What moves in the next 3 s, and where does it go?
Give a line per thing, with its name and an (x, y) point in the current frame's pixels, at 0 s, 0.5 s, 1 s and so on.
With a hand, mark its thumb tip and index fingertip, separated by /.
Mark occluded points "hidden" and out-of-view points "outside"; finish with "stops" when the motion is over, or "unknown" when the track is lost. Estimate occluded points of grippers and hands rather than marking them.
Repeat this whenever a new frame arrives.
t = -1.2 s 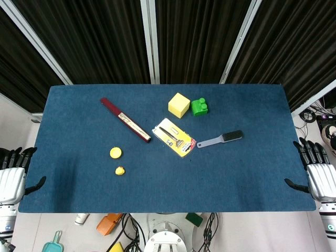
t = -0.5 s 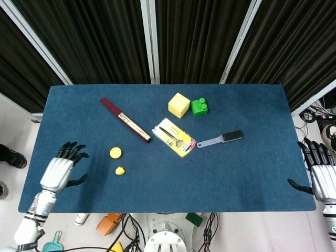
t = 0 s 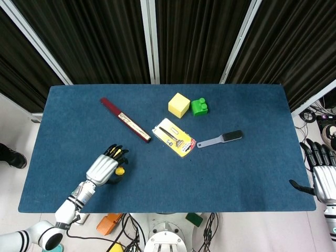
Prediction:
small yellow rubber duck: (120, 171) (120, 171) (120, 170) (119, 153) (116, 152) stops
left robot hand: (121, 178)/(127, 163) (119, 176)/(123, 167) (119, 175)/(122, 166) (118, 159)/(121, 149) (116, 157)/(118, 147) (111, 156)/(114, 141) (105, 152)/(108, 134)

